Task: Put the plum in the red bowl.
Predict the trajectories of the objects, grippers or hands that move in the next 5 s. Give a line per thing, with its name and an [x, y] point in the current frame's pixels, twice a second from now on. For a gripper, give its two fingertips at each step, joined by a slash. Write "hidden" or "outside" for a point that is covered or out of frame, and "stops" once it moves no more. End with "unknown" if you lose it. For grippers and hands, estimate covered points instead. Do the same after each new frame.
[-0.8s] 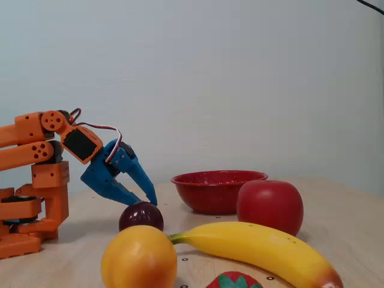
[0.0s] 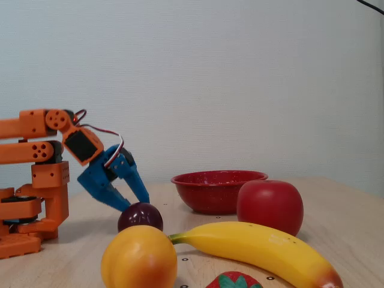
dark purple plum: [140, 223] [140, 223] [140, 223] [140, 223] [140, 223] [140, 223] [140, 223] [136, 220] [131, 217] [169, 156] [194, 116]
blue robot gripper: [139, 217]/[148, 203] [125, 210]/[153, 197] [111, 203]/[158, 190] [98, 196]/[163, 184] [101, 208]/[166, 197] [103, 220]/[170, 210] [106, 233]/[173, 223] [105, 231]/[166, 225] [105, 230]/[158, 228] [149, 173]/[197, 161] [182, 134]/[217, 115]

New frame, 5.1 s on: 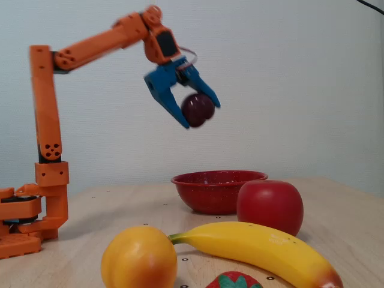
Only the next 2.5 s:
dark purple plum: [197, 110] [209, 145] [220, 180] [220, 188] [219, 188] [222, 187]
blue robot gripper: [188, 128]/[219, 107] [194, 132]/[217, 119] [200, 137]/[215, 130] [187, 119]/[195, 113] [171, 129]/[175, 123] [159, 187]/[162, 182]

